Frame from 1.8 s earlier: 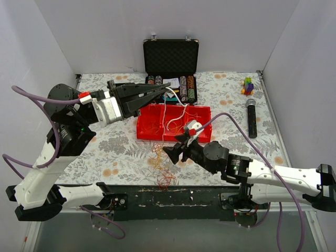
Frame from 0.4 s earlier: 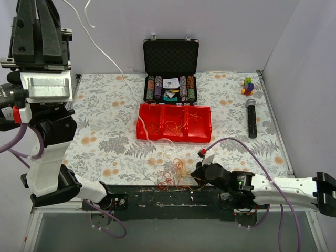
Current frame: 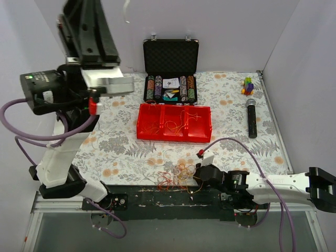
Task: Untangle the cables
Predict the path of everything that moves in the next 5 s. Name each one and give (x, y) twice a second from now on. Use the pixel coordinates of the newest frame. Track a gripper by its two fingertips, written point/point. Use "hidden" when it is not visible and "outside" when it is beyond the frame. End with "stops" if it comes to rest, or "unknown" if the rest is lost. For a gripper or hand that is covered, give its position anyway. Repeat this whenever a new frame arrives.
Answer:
white cable: (124, 16) (160, 63) (162, 77) (142, 74) (141, 91) (137, 89) (136, 91) (136, 96) (132, 90) (135, 94) (134, 97)
yellow cable: (180, 122) (180, 122) (180, 122) (180, 122) (180, 122) (180, 122) (180, 122) (179, 122) (177, 123) (174, 124) (172, 125)
robot's left gripper: outside (143, 24)/(146, 25) (146, 29)/(148, 30) (122, 34)/(124, 35) (118, 43)/(121, 44) (120, 44)/(123, 46) (121, 47)/(123, 48) (117, 52)/(119, 54) (116, 56)/(118, 57) stops
robot's right gripper: (193, 176)/(195, 175) (177, 162)/(190, 155) (179, 148)/(194, 142) (182, 127)/(197, 126) (185, 116)/(197, 121) (182, 117)/(192, 123) (183, 121)/(192, 126) (185, 115)/(190, 118) (190, 113)/(190, 113) (163, 107)/(163, 107) (167, 121)/(167, 121)

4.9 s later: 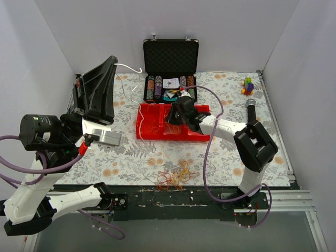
white cable: (134, 97) (130, 94) (136, 98) (164, 94) (186, 89) (203, 86) (205, 82) (196, 75) (190, 78) (194, 91) (197, 104)
robot's left gripper: (116, 56)/(119, 57) (117, 57)/(119, 58) (118, 58)/(120, 59) (150, 53)/(152, 55) (183, 36)/(184, 38) (201, 40)/(202, 41) (203, 25)/(204, 27) (181, 13)/(183, 15) (182, 18)/(184, 19) (194, 41)/(195, 42) (199, 66)/(200, 67)
robot's right gripper: (166, 119)/(166, 119) (167, 124)/(175, 126) (165, 113)/(174, 114) (189, 103)/(198, 105) (206, 121)/(215, 123) (215, 122)/(223, 126) (215, 124)/(223, 128) (214, 126)/(222, 129) (213, 127)/(221, 130) (215, 127)/(223, 130) (218, 126)/(226, 130)

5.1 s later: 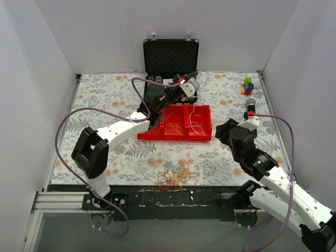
white cable: (197, 108) (198, 110) (198, 119) (197, 125) (197, 124) stops
white cable: (161, 166) (161, 166) (161, 166) (161, 166) (161, 166) (161, 166) (161, 166) (161, 166) (167, 162) (177, 145) (177, 122)
white cable: (168, 170) (168, 170) (168, 170) (168, 170) (168, 170) (168, 170) (168, 170) (168, 170) (171, 168) (175, 162) (170, 147)
yellow cable: (181, 173) (181, 173) (181, 173) (181, 173) (181, 173) (181, 173) (181, 173) (181, 173) (183, 172) (186, 168) (175, 150)
orange-red cable: (167, 180) (167, 180) (167, 180) (167, 180) (167, 180) (167, 180) (167, 180) (167, 180) (168, 176) (171, 167) (164, 150)
orange-red cable: (178, 176) (178, 176) (178, 176) (178, 176) (178, 176) (178, 176) (178, 176) (178, 176) (179, 174) (179, 165) (172, 148)
robot's left gripper: (198, 71)/(199, 72) (198, 83)/(199, 84) (198, 105)/(198, 106) (197, 117)/(197, 119) (193, 101)/(200, 119) (169, 113)/(176, 137) (167, 156)/(166, 173) (169, 165)/(168, 174) (178, 150)/(178, 152) (180, 123)/(180, 124) (176, 93)/(177, 95)
robot's right gripper: (218, 126)/(226, 129) (219, 126)/(227, 129) (220, 126)/(228, 129) (221, 125)/(229, 129) (219, 126)/(228, 130) (200, 138)/(208, 138) (196, 148)/(203, 146) (195, 147)/(203, 145) (190, 148)/(199, 144) (178, 153)/(188, 146) (181, 150)/(189, 145)

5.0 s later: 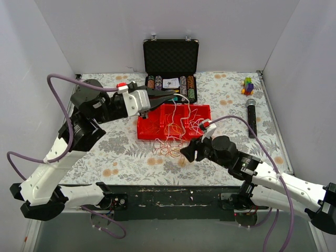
white cable: (177, 122) (184, 104) (190, 99) (206, 98) (206, 102) (203, 110) (201, 115) (200, 119) (199, 123) stops
white cable: (170, 146) (170, 162) stops
yellow cable: (175, 150) (178, 160) stops
orange-red cable: (164, 150) (159, 163) (160, 160) stops
orange-red cable: (172, 148) (174, 159) stops
robot's left gripper: (176, 93)/(177, 95) (174, 74)/(175, 76) (191, 63)/(192, 65) (205, 72)/(206, 74) (208, 73)/(209, 75) (205, 88)/(205, 89) (206, 96)/(206, 97) (203, 110)/(203, 111) (194, 116)/(194, 117) (191, 107)/(197, 123) (176, 90)/(187, 112)
robot's right gripper: (181, 150)/(189, 145) (187, 157)/(193, 154) (198, 139)/(206, 137) (213, 139)/(221, 139) (218, 139)/(226, 139) (218, 139)/(226, 139) (218, 139)/(226, 139) (219, 139)/(227, 139) (220, 138)/(228, 139) (218, 139)/(227, 139) (207, 138)/(216, 137)

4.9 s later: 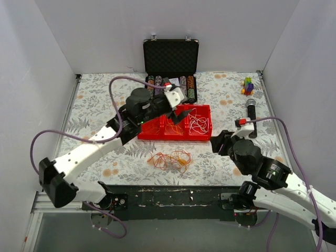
white cable: (172, 160) (172, 160) (172, 160) (174, 159) (178, 153) (180, 149) (182, 145) (187, 138) (207, 121) (243, 97) (269, 97)
yellow cable: (178, 160) (178, 160) (178, 160) (179, 161) (179, 160) (181, 158) (182, 157) (182, 154) (176, 154) (172, 154) (169, 155)
orange-red cable: (176, 159) (176, 159) (176, 159) (176, 159) (178, 158) (180, 157) (182, 156) (182, 153) (179, 155) (187, 153) (202, 161)
robot's left gripper: (181, 88)/(192, 110) (159, 132)/(165, 151) (158, 130)/(164, 151) (158, 135)/(163, 155) (165, 138)/(170, 158) (178, 150)/(177, 171) (179, 145)/(181, 165) (179, 156)/(179, 157) (166, 157)/(167, 159) (162, 157)/(163, 158) (157, 160)/(158, 161)
robot's right gripper: (210, 137)/(220, 137) (188, 146)/(197, 143) (182, 155)/(191, 150) (185, 154)/(185, 154) (183, 144)/(183, 144) (188, 140)/(188, 140) (188, 136)/(188, 136) (189, 129)/(189, 129) (234, 101)/(234, 101) (271, 81)/(271, 81) (304, 77)/(304, 77)

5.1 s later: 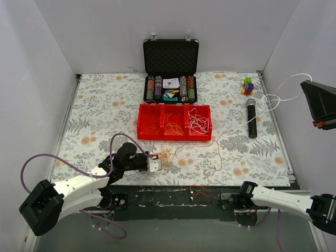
white cable: (273, 101) (226, 113) (214, 116) (213, 118) (212, 123) (213, 124) (215, 124) (214, 125) (214, 125) (215, 125) (267, 106)
yellow cable: (167, 155) (181, 158) (183, 157) stops
orange-red cable: (206, 165) (214, 161) (206, 164) (203, 165) (208, 169) (209, 171) (208, 170) (209, 168) (210, 167) (210, 164) (186, 146)
robot's left gripper: (157, 159)/(157, 160) (164, 145)/(166, 161) (181, 152)/(181, 168) (194, 155)/(193, 173) (198, 145)/(202, 162) (206, 159)/(205, 177) (197, 165)/(196, 182) (204, 159)/(205, 178) (208, 165)/(209, 182) (214, 163)/(214, 164) (184, 152)/(184, 153)
robot's right gripper: (303, 80)/(303, 80) (241, 94)/(241, 94) (232, 98)/(232, 98) (234, 103)/(234, 103) (232, 107)/(232, 107) (231, 108)/(231, 108) (234, 108)/(234, 108) (233, 109)/(233, 109) (231, 109)/(231, 109) (233, 110)/(233, 110) (300, 97)/(300, 97)

